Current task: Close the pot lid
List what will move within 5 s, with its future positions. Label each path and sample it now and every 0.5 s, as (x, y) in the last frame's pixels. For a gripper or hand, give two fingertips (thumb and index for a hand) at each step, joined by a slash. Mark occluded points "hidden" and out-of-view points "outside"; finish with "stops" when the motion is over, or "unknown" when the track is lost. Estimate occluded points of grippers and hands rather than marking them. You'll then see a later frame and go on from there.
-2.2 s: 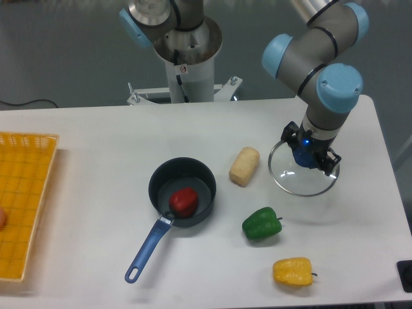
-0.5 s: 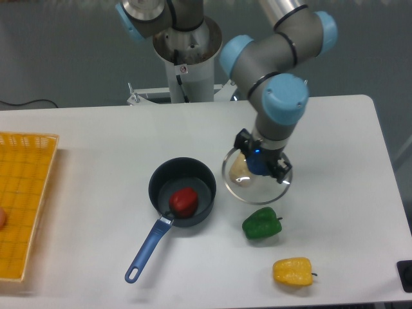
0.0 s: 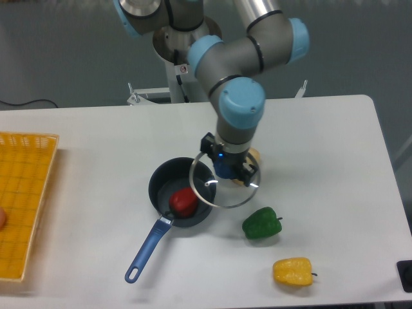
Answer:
glass lid with blue knob: (225, 179) (198, 182) (188, 182) (184, 183) (181, 183) (180, 184) stops
gripper: (234, 179)/(217, 166) (207, 181)/(191, 169) (196, 182)/(180, 169) (191, 183)/(176, 170) (188, 183)/(173, 170) (187, 184)/(171, 172) (187, 184)/(172, 172) (188, 185)/(172, 172) stops

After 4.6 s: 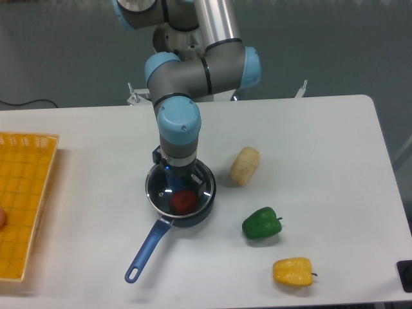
gripper: (186, 189)/(171, 176) (188, 187)/(173, 175) (188, 188)/(173, 176) (188, 189)/(173, 177) (189, 189)/(173, 177) (189, 189)/(172, 176) (190, 190)/(171, 175) (191, 191)/(171, 175) (191, 190)/(170, 174) (194, 190)/(167, 170) (195, 188)/(168, 167)

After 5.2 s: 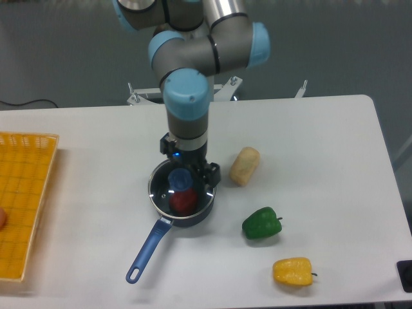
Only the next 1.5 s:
glass lid with blue knob: (182, 189) (182, 189) (172, 199) (150, 223)
dark pot with blue handle: (178, 200) (178, 200) (169, 210) (149, 234)
red bell pepper: (183, 201) (183, 201) (174, 213) (154, 237)
human hand on the left: outside outside (154, 254)/(135, 230) (146, 251)/(125, 223)
gripper: (202, 186)/(174, 166) (243, 173)/(216, 150) (298, 148)/(276, 121) (315, 146)/(295, 118)

